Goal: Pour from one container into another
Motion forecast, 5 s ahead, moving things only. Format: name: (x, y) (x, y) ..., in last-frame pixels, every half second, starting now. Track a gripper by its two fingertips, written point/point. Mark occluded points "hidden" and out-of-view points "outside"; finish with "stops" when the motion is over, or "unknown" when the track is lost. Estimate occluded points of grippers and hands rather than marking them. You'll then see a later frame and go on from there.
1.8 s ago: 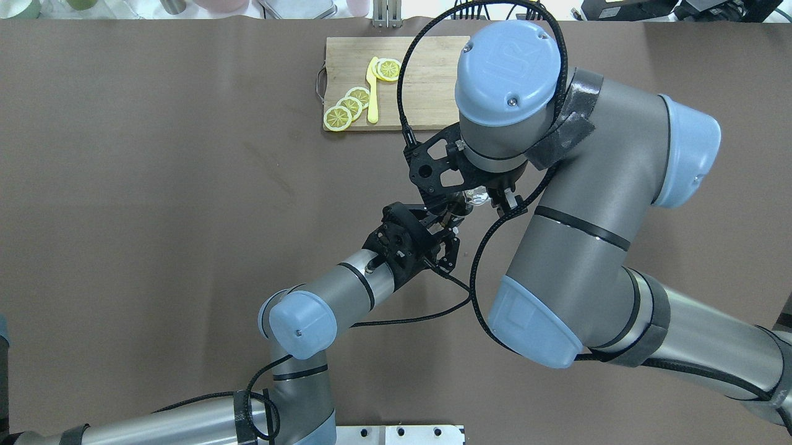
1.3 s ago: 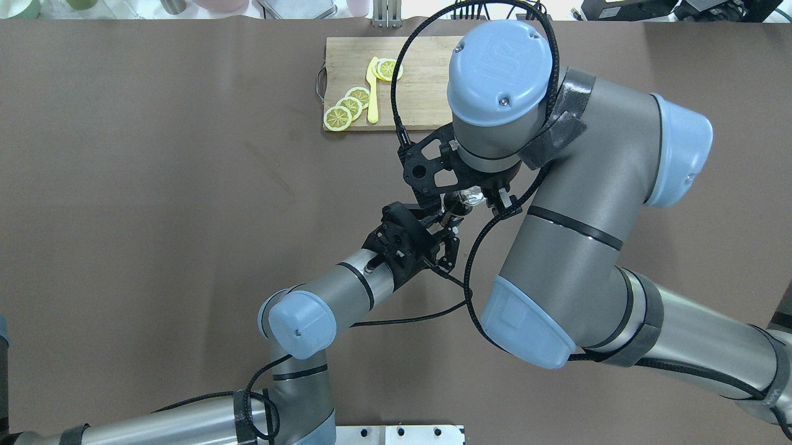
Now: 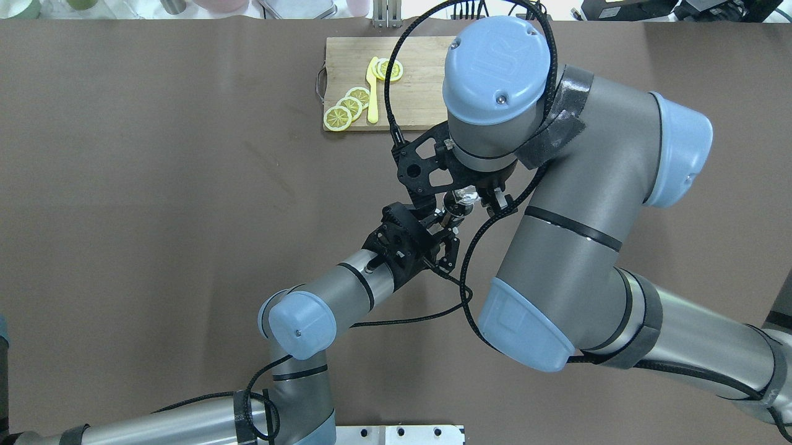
steel jigger: (454, 209) (454, 209) (454, 209) (446, 199) (428, 179) (405, 154) (376, 126) (354, 106) (333, 109) (318, 111) (315, 110)
small clear glass cup: (465, 195) (469, 186) (491, 152) (537, 121) (606, 96) (661, 75) (696, 58) (691, 53) (683, 71) (671, 95) (651, 131)
robot's left gripper: (455, 210)/(463, 219) (454, 210)/(463, 218) (454, 210)/(462, 219) (453, 207)/(461, 216) (427, 180)/(436, 189) (411, 152)/(419, 160) (373, 123)/(381, 132) (351, 104)/(360, 112) (339, 100)/(348, 108) (314, 112)/(323, 119) (315, 111)/(324, 119)
robot's right gripper: (487, 203)/(473, 176) (488, 199)/(475, 171) (501, 174)/(490, 145) (540, 146)/(530, 116) (603, 122)/(596, 91) (662, 104)/(660, 73) (686, 83)/(688, 55) (678, 77)/(683, 52) (667, 83)/(674, 61) (659, 114)/(668, 94) (639, 148)/(650, 129)

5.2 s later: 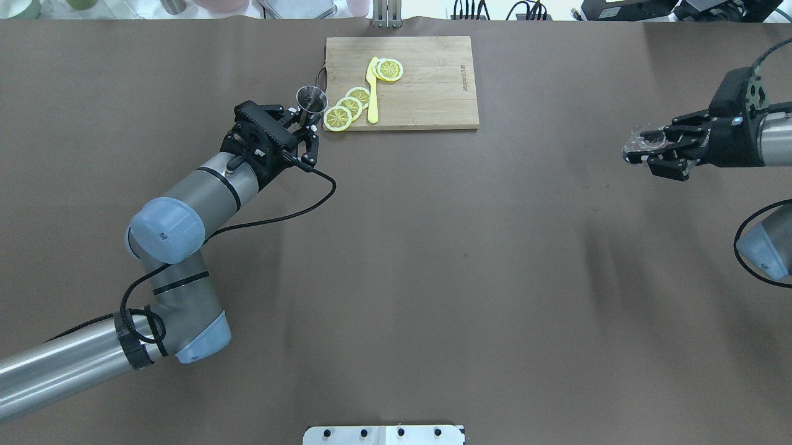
steel jigger: (314, 110) (276, 93) (252, 91) (245, 90) (238, 90) (224, 107) (210, 124) (202, 139) (214, 151) (223, 160) (230, 164)
small clear glass cup: (643, 145) (637, 169) (643, 179) (638, 184) (633, 190) (630, 196) (626, 203) (623, 207) (619, 207) stops
robot's left gripper: (309, 107)/(318, 115) (273, 91)/(284, 96) (251, 92)/(262, 96) (236, 86)/(248, 89) (233, 92)/(246, 94) (215, 104)/(227, 103) (201, 120)/(213, 117) (204, 135)/(215, 132) (213, 143)/(224, 140) (222, 148)/(232, 145) (224, 153)/(235, 151)
robot's right gripper: (629, 156)/(640, 138) (624, 182)/(633, 162) (630, 193)/(637, 171) (630, 199)/(637, 176) (621, 202)/(627, 181) (610, 205)/(616, 184) (612, 214)/(617, 192) (613, 220)/(617, 199) (610, 219)/(614, 198) (610, 219)/(615, 193) (614, 225)/(621, 185)

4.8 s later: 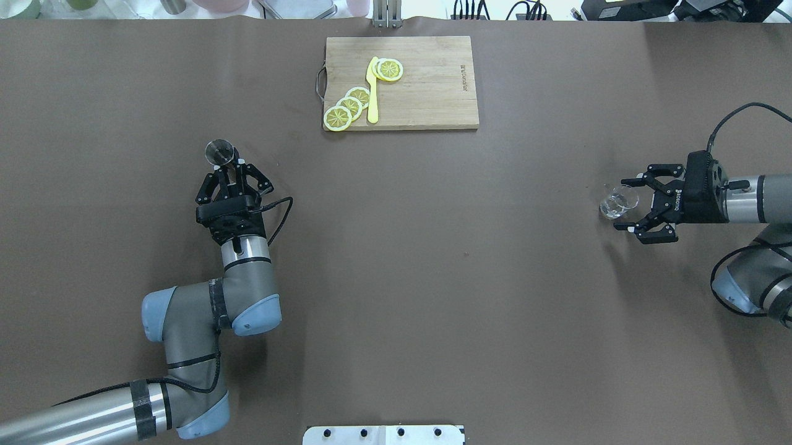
robot's left gripper: (224, 151)/(234, 149) (227, 152)/(237, 149) (234, 148)/(244, 145) (236, 148)/(246, 145) (236, 149)/(246, 146) (235, 150)/(246, 147) (235, 151)/(245, 149) (234, 153)/(247, 150) (231, 156)/(250, 152) (227, 160)/(256, 155) (221, 168)/(267, 159)
robot's right gripper: (612, 223)/(619, 187) (616, 220)/(624, 180) (640, 193)/(650, 152) (664, 169)/(681, 130) (685, 153)/(716, 120) (740, 147)/(781, 123) outside outside outside outside outside

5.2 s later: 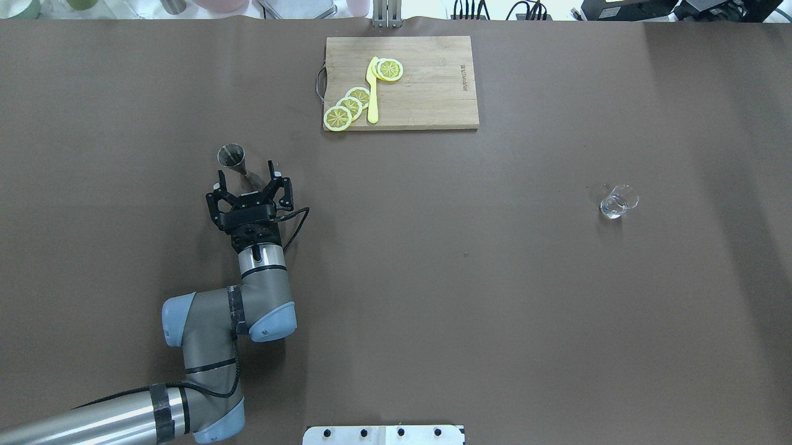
robot's left gripper: (224, 171)/(270, 162) (235, 181)/(280, 173) (230, 187)/(276, 180) (219, 198)/(267, 191) (219, 212)/(268, 206) (207, 207)/(261, 203) (208, 189)/(268, 190) (238, 150)/(299, 159) (239, 55)/(300, 81) (196, 6)/(252, 40) (126, 28)/(178, 52)

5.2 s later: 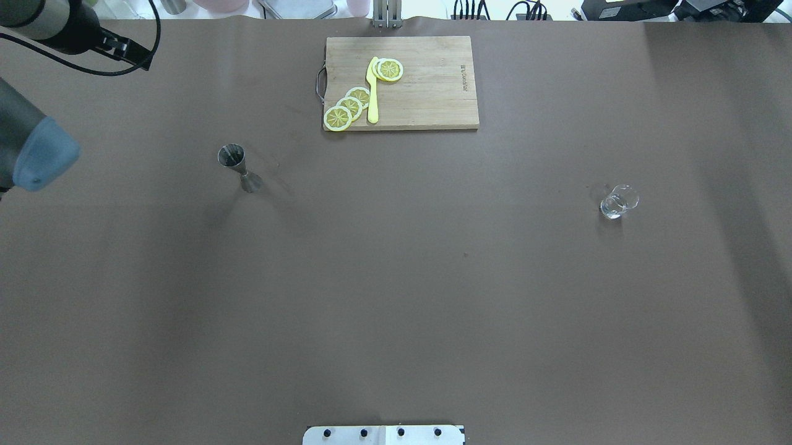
robot's left gripper: (92, 46)/(144, 65) (14, 88)/(67, 95) outside outside outside outside outside outside outside outside outside

